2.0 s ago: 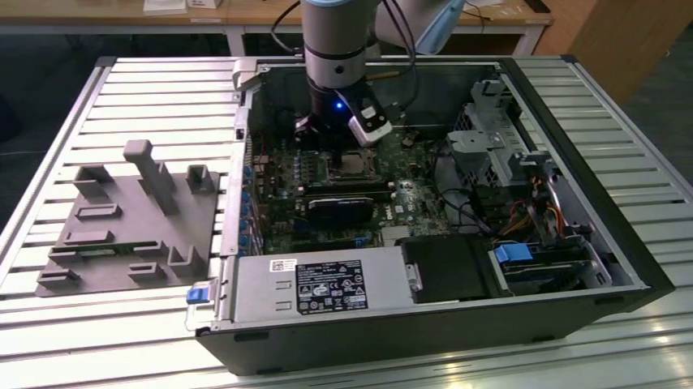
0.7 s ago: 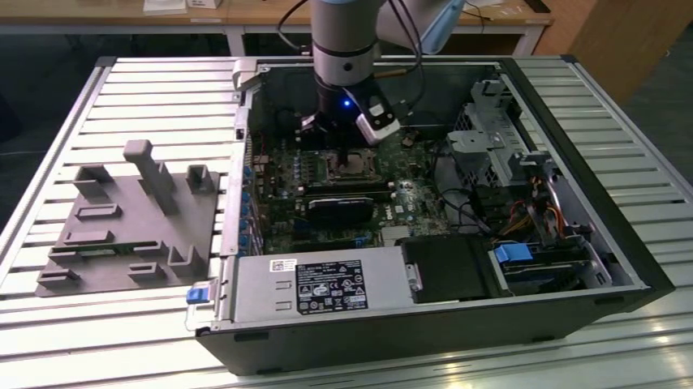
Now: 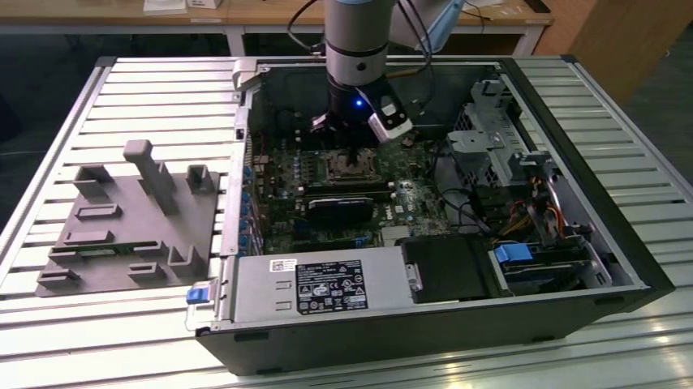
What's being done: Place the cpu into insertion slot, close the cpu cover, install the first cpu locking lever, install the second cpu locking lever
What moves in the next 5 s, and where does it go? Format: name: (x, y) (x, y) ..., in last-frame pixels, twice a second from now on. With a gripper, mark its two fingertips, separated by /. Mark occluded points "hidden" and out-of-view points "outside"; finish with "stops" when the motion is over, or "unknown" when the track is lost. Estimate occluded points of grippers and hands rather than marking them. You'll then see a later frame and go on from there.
gripper: (352, 164)/(352, 164) (353, 163)/(352, 163) (353, 160)/(353, 160) (353, 157)/(353, 157) (354, 152)/(354, 152) stops

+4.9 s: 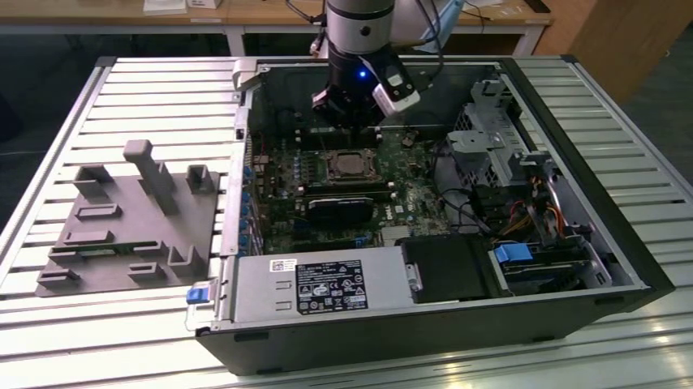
gripper: (354, 147)/(354, 147) (350, 148)/(350, 148) (345, 148)/(345, 148) (339, 148)/(339, 148) (334, 148)/(334, 148) (329, 149)/(329, 149) (325, 148)/(325, 148) (320, 146)/(320, 146) (317, 143)/(317, 143) (315, 138)/(315, 138) (312, 135)/(312, 135)

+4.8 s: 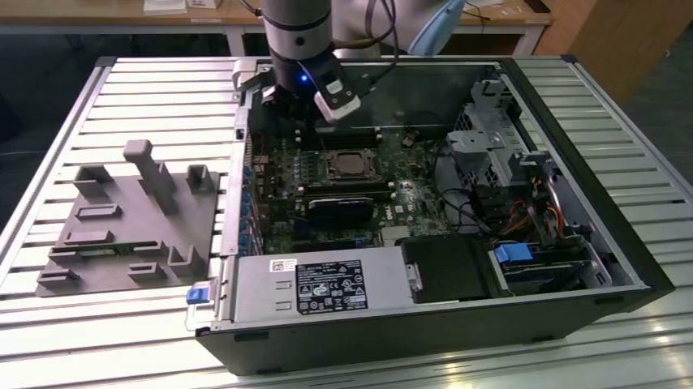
metal cpu locking lever: (323, 143) (323, 143) (323, 143) (323, 143) (325, 140) (334, 140) (344, 143) stops
gripper: (313, 136)/(313, 136) (311, 133)/(311, 133) (311, 131)/(310, 131) (313, 131)/(313, 131) (319, 132)/(318, 132) (327, 132)/(327, 132) (335, 131)/(335, 131) (337, 131)/(337, 131) (339, 132)/(338, 132) (342, 134)/(342, 134) (346, 135)/(346, 135)

